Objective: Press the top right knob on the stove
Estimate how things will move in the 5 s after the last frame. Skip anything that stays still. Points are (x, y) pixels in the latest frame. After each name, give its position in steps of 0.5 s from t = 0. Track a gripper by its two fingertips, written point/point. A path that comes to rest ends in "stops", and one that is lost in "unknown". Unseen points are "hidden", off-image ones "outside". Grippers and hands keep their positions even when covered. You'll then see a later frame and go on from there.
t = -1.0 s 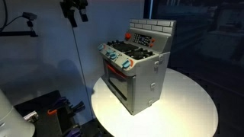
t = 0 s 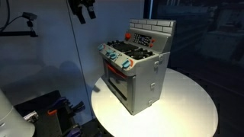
black robot gripper: (83, 23)/(93, 18) (97, 23)/(107, 19) (111, 23)/(120, 21) (124, 24)/(135, 23) (135, 26)/(147, 26) (138, 27)/(151, 27) (139, 28)/(152, 28) (144, 30)/(156, 33) (147, 33)/(159, 37) (149, 36)/(161, 40) (150, 38)/(162, 43)

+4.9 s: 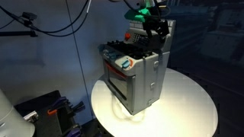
black robot gripper: (150, 38)/(162, 42) (150, 39)/(162, 44) (151, 40)/(162, 45) (151, 41)/(163, 46) (151, 41)/(164, 47) (152, 41)/(164, 47) (152, 41)/(164, 47) (151, 41)/(162, 48) (148, 41)/(159, 47) (143, 38)/(154, 45) (136, 36)/(148, 40)

